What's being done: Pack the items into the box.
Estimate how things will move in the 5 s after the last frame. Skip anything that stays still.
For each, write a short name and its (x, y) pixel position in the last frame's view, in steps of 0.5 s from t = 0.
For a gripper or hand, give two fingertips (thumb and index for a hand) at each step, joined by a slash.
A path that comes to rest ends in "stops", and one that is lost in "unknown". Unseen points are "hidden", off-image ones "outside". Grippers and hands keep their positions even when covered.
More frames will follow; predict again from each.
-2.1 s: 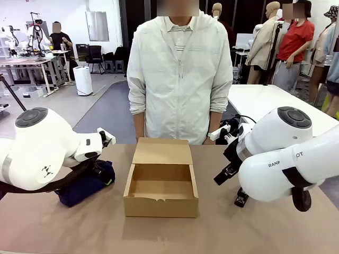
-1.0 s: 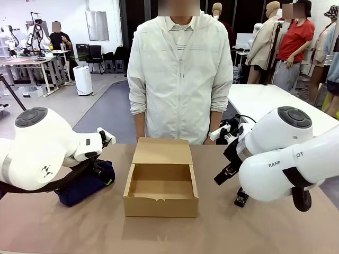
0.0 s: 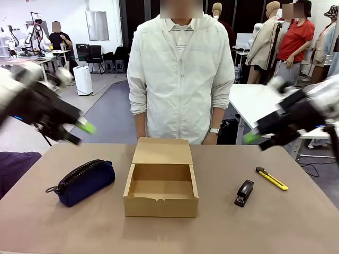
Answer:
hand on the left: (146, 150)/(143, 157) (148, 150)/(145, 156) (146, 148)/(142, 155) (138, 148)/(134, 154) (133, 149)/(129, 155) (133, 148)/(129, 155) (136, 148)/(132, 155) (143, 149)/(140, 156) (144, 149)/(140, 155) (142, 147)/(139, 153) (142, 146)/(139, 152)
hand on the right: (202, 147)/(204, 153) (207, 140)/(211, 147) (221, 148)/(232, 159) (224, 159)/(240, 171) (225, 160)/(240, 173) (222, 158)/(237, 171) (215, 150)/(225, 161) (207, 146)/(209, 152) (209, 149)/(211, 155) (206, 147)/(209, 154) (206, 147)/(208, 153)
robot's left gripper: (94, 135)/(82, 144) outside outside stops
robot's right gripper: (259, 150)/(244, 142) outside outside outside outside (297, 162)/(282, 144) (269, 167)/(250, 169) (270, 171)/(250, 174) (258, 182)/(236, 185) stops

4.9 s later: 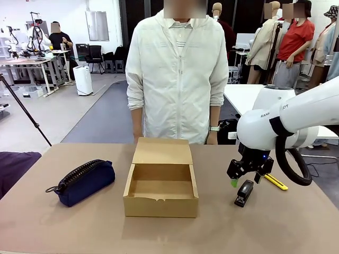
black stapler: (244, 193) (244, 193) (244, 193) (244, 193) (243, 193) (246, 189) (260, 170) (277, 169) (241, 160) (192, 149) (174, 158)
robot's right gripper: (256, 182)/(234, 185) (262, 193)/(237, 184) (259, 195)/(235, 185) (255, 200)/(234, 191) (249, 197)/(238, 193) (244, 195)/(244, 195) (254, 179)/(254, 179) (276, 175)/(276, 175) (270, 172)/(270, 172) (194, 154)/(194, 154) (154, 164)/(154, 164)

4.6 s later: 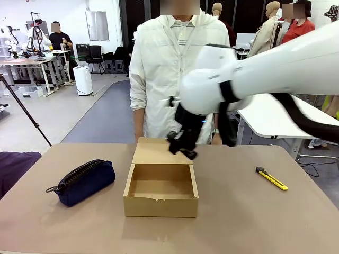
black stapler: (182, 147) (172, 161) (163, 175) (160, 183) (161, 187) (162, 191) stops
hand on the left: (144, 147)/(140, 153) (144, 147)/(140, 153) (144, 147)/(140, 153) (144, 146)/(140, 153) (144, 146)/(140, 153) (144, 146)/(140, 152) (144, 146)/(141, 152) (146, 146)/(143, 153) (150, 145)/(147, 151) (149, 138)/(145, 143) (131, 135)/(121, 140)
hand on the right: (210, 149)/(213, 155) (210, 149)/(213, 155) (210, 149)/(213, 155) (210, 149)/(212, 155) (209, 149)/(212, 155) (209, 149)/(212, 156) (210, 149)/(213, 156) (214, 151)/(216, 157) (217, 152)/(220, 159) (218, 153)/(221, 159) (210, 151)/(212, 157)
robot's right gripper: (180, 154)/(180, 154) (155, 169)/(155, 169) (162, 186)/(162, 186) (162, 189)/(162, 190) (163, 184)/(163, 191) (164, 174)/(163, 187) (190, 156)/(182, 166) (288, 168)/(273, 161) (302, 169)/(297, 146) stops

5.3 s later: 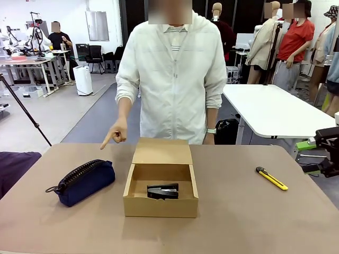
hand on the left: (118, 139)/(101, 149) (114, 141)/(98, 152) (113, 140)/(97, 151) (120, 141)/(110, 147) (127, 141)/(122, 143) (139, 143)/(135, 148) (142, 147)/(139, 153) (145, 147)/(142, 154) (148, 148)/(145, 154) (151, 147)/(147, 154) (153, 147)/(149, 153)
hand on the right: (202, 149)/(204, 156) (199, 147)/(201, 153) (197, 148)/(200, 155) (197, 148)/(199, 154) (196, 147)/(199, 153) (199, 149)/(202, 155) (204, 149)/(207, 156) (206, 150)/(209, 156) (207, 151)/(210, 157) (209, 151)/(212, 158) (211, 152)/(213, 158)
robot's left gripper: outside outside (42, 128)/(28, 149) (76, 158)/(51, 158) (80, 157)/(55, 158) (82, 157)/(67, 149) (79, 157)/(73, 144) (85, 165)/(79, 154) (96, 183)/(89, 172) (95, 187)/(89, 178) (93, 186)/(90, 182)

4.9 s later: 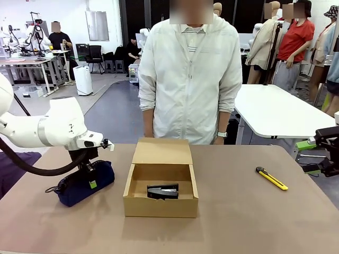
navy zippered pencil case: (84, 183) (82, 178) (55, 153) (66, 147) (102, 153) (138, 159) (156, 170) (160, 183) (161, 186) stops
hand on the left: (153, 147)/(150, 153) (151, 147)/(148, 153) (148, 147)/(144, 154) (146, 148)/(142, 154) (144, 148)/(141, 154) (143, 148)/(140, 154) stops
robot's left gripper: (94, 186)/(90, 181) (89, 180)/(88, 179) (68, 156)/(68, 156) (57, 147)/(56, 147) (80, 152)/(79, 151) (140, 164)/(140, 163) (162, 171)/(162, 170) (166, 189)/(166, 188) (166, 193)/(167, 189) (166, 184)/(168, 172) (154, 144)/(152, 131)

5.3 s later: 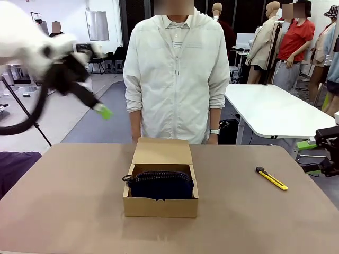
hand on the left: (141, 147)/(138, 153) (140, 147)/(137, 153) (141, 144)/(138, 150) (145, 106)/(141, 108) (140, 22)/(133, 14) (149, 93)/(140, 89) (154, 144)/(143, 153) (154, 143)/(143, 151) (150, 134)/(144, 140) (144, 132)/(141, 136) (142, 143)/(139, 149)
hand on the right: (206, 150)/(208, 156) (207, 149)/(209, 156) (203, 146)/(206, 152) (199, 108)/(201, 111) (193, 29)/(198, 23) (174, 92)/(184, 92) (169, 144)/(178, 155) (168, 141)/(177, 151) (178, 132)/(182, 141) (197, 131)/(197, 138) (205, 144)/(207, 151)
robot's left gripper: (108, 118)/(110, 117) (34, 137)/(44, 146) (23, 147)/(33, 156) (25, 147)/(35, 155) (24, 147)/(35, 155) (24, 147)/(35, 155) (24, 147)/(35, 155) (26, 147)/(36, 155) (85, 137)/(83, 152) (99, 141)/(95, 155) (107, 135)/(104, 150)
robot's right gripper: (302, 170)/(297, 147) (302, 170)/(297, 147) (302, 170)/(297, 147) (302, 170)/(297, 147) (302, 170)/(297, 147) (302, 170)/(297, 147) (302, 170)/(297, 147) (301, 170)/(296, 147) (242, 158)/(232, 141) (223, 167)/(212, 151) (216, 161)/(205, 145)

